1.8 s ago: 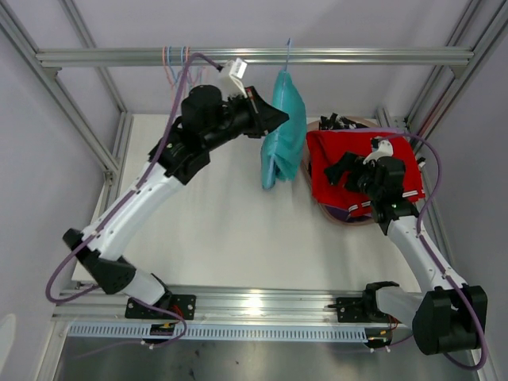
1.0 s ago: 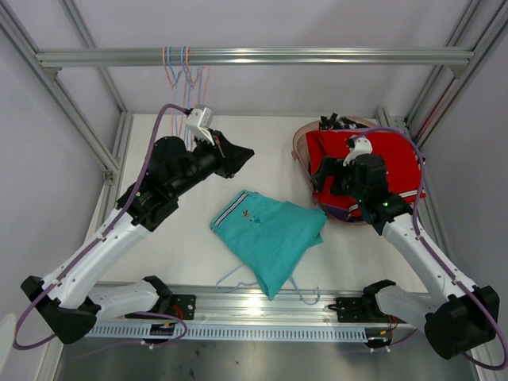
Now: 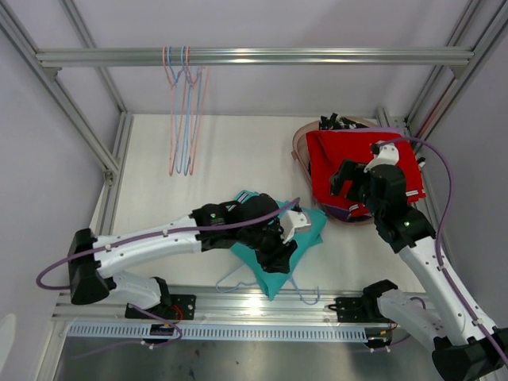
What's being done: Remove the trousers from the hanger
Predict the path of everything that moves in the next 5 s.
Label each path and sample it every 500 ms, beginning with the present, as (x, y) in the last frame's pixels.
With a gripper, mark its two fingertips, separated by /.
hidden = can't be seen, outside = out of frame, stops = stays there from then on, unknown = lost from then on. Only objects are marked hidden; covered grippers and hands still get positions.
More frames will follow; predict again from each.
light blue wire hanger: (275, 260) (275, 260) (275, 260) (275, 260) (273, 260) (275, 260) (277, 261) (288, 259) (293, 257) (286, 238) (283, 215)
robot's left gripper: (284, 259)/(288, 271) (291, 271)/(297, 282) (301, 273)/(309, 283) (296, 270)/(306, 279) (292, 266)/(302, 275) (293, 272)/(300, 278) (293, 277)/(295, 279) (297, 280)/(297, 280) (298, 269)/(298, 269) (287, 244)/(287, 244) (282, 211)/(282, 211)
robot's right gripper: (332, 177)/(360, 181) (339, 180)/(367, 186) (340, 181)/(366, 188) (340, 181)/(365, 188) (340, 182)/(365, 188) (340, 181)/(365, 188) (340, 181)/(365, 188) (341, 181)/(366, 188) (345, 180)/(370, 186) (345, 179)/(371, 186) (329, 185)/(353, 183)

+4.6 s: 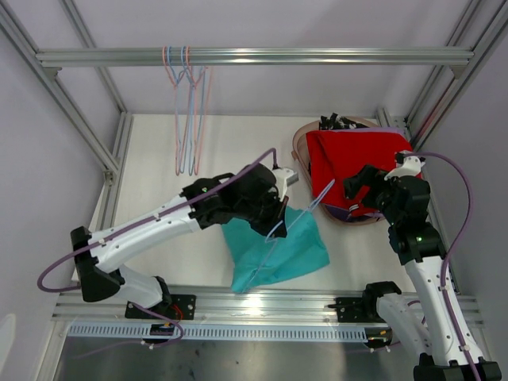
teal trousers: (271, 244) (269, 235) (268, 226) (268, 223) (267, 219) (267, 220) (269, 215) (271, 209) (272, 207) (270, 207) (268, 211)
light blue wire hanger: (285, 234) (282, 210) (284, 198) (284, 195) (282, 193) (282, 194) (283, 181) (284, 167) (282, 157) (278, 156) (274, 156)
robot's left gripper: (285, 234)/(285, 234) (282, 204)/(282, 204) (285, 188)/(285, 188) (286, 186)/(286, 186) (283, 189)/(283, 189) (267, 173)/(280, 177) (250, 159)/(261, 166) (265, 168)/(273, 177) (270, 170)/(278, 180) (282, 182)/(284, 184) (281, 182)/(281, 182)
robot's right gripper: (345, 180)/(370, 186) (322, 189)/(345, 183) (290, 216)/(304, 199) (262, 216)/(277, 201) (268, 201)/(268, 201) (267, 203)/(267, 203) (271, 187)/(271, 187) (270, 165)/(270, 165) (269, 155)/(269, 155) (263, 154)/(263, 154) (260, 153)/(262, 153)

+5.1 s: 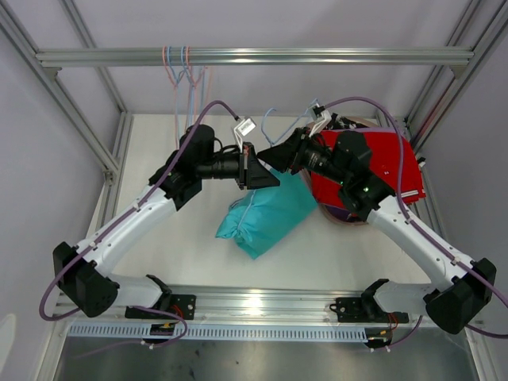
teal trousers: (268, 211) (262, 210) (246, 197) (243, 194) (242, 194) (243, 188) (246, 178) (257, 180) (246, 180) stops
light blue wire hanger: (273, 156) (263, 156) (243, 152) (234, 153) (234, 153) (235, 153) (237, 154) (240, 154) (237, 156) stops
robot's left gripper: (280, 182)/(280, 182) (266, 173)/(266, 173) (250, 163)/(250, 163) (241, 163)/(241, 163) stops
robot's right gripper: (258, 153)/(263, 152) (266, 155)/(285, 150) (258, 194)/(282, 178) (232, 235)/(256, 212) (228, 227)/(249, 208) (228, 216)/(236, 209) (243, 197)/(243, 197) (264, 180)/(270, 177) (250, 203)/(269, 190) (235, 204)/(253, 192) (245, 182)/(264, 174)

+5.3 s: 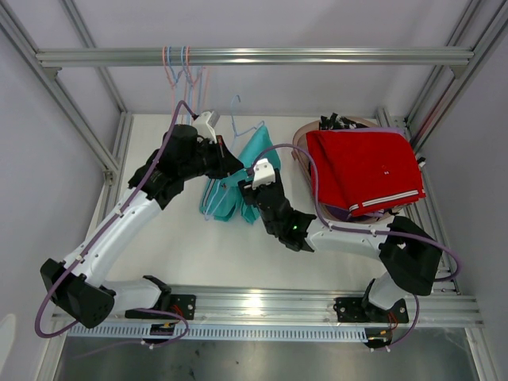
teal trousers: (244, 179) (242, 179) (243, 179) (251, 174) (261, 169) (271, 167) (290, 155) (320, 156) (331, 159) (334, 159) (339, 158)
light blue wire hanger: (236, 156) (235, 156) (236, 156) (238, 154) (242, 151) (244, 149) (250, 148) (254, 157) (259, 159) (261, 158) (268, 159)
robot's left gripper: (242, 165)/(242, 165) (243, 165)/(243, 165) (243, 165)/(243, 165) (241, 161)/(241, 161) (242, 160)/(242, 160) (242, 160)/(242, 160) (243, 160)/(243, 160) (248, 163)/(248, 163) (253, 164)/(253, 164) stops
robot's right gripper: (248, 181)/(266, 175) (242, 183)/(259, 176) (249, 178)/(251, 177) (254, 168)/(254, 168) (269, 158)/(269, 158) (287, 153)/(287, 153) (319, 140)/(319, 140) (372, 134)/(372, 134) (384, 150)/(384, 150) (389, 157)/(389, 157) (394, 153)/(394, 153)

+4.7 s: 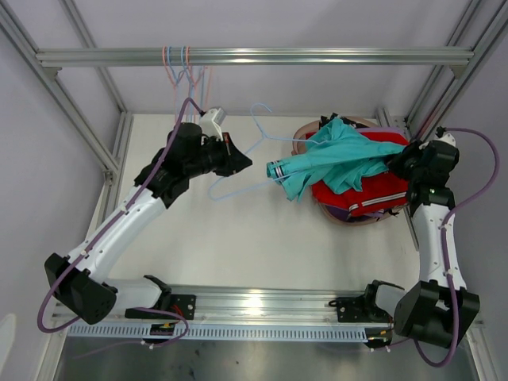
teal trousers: (334, 159) (337, 159) (330, 163) (324, 165) (320, 167) (320, 167) (321, 167) (324, 167) (337, 166) stops
light blue wire hanger: (261, 157) (266, 159) (261, 160) (259, 160) (259, 160) (267, 161) (278, 163) (287, 167) (291, 175) (292, 175) (292, 170)
robot's left gripper: (249, 161)/(249, 161) (255, 164)/(255, 164) (251, 166)/(251, 166) (252, 167)/(252, 167) (251, 167)/(251, 167) (250, 167)/(250, 167) (255, 170)/(255, 170) (284, 179)/(284, 179) (282, 191)/(282, 191) (278, 188)/(278, 188) (280, 175)/(280, 175)
robot's right gripper: (389, 155)/(389, 155) (398, 151)/(401, 155) (387, 138)/(402, 151) (349, 131)/(369, 141) (335, 138)/(356, 148) (341, 158)/(347, 161) (346, 141)/(346, 141) (345, 127)/(345, 127) (393, 133)/(393, 133) (411, 151)/(411, 151) (386, 136)/(405, 150)

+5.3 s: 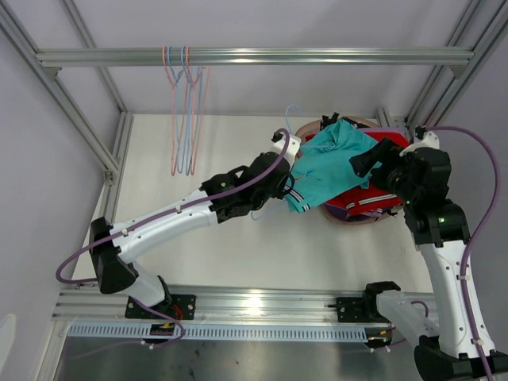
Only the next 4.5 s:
teal trousers: (337, 164) (337, 163) (338, 160) (346, 153) (352, 157) (350, 165) (349, 167) (353, 169) (353, 169) (348, 171)
light blue wire hanger: (292, 167) (292, 166) (291, 165) (292, 163) (298, 165) (298, 168) (290, 165) (287, 165) (287, 165) (281, 165)
robot's left gripper: (280, 175)/(280, 175) (279, 176)/(279, 176) (279, 176)/(279, 176) (281, 174)/(281, 174) (283, 178)/(283, 178) (281, 179)/(281, 179) (275, 172)/(275, 172) (272, 173)/(272, 173) (272, 173)/(272, 173) (268, 171)/(268, 171)
robot's right gripper: (352, 159)/(372, 169) (324, 185)/(343, 195) (329, 176)/(329, 176) (344, 131)/(344, 131) (376, 146)/(376, 146) (380, 168)/(380, 168) (378, 167)/(387, 175) (404, 131)/(419, 144) (360, 154)/(361, 154) (356, 173)/(357, 173)

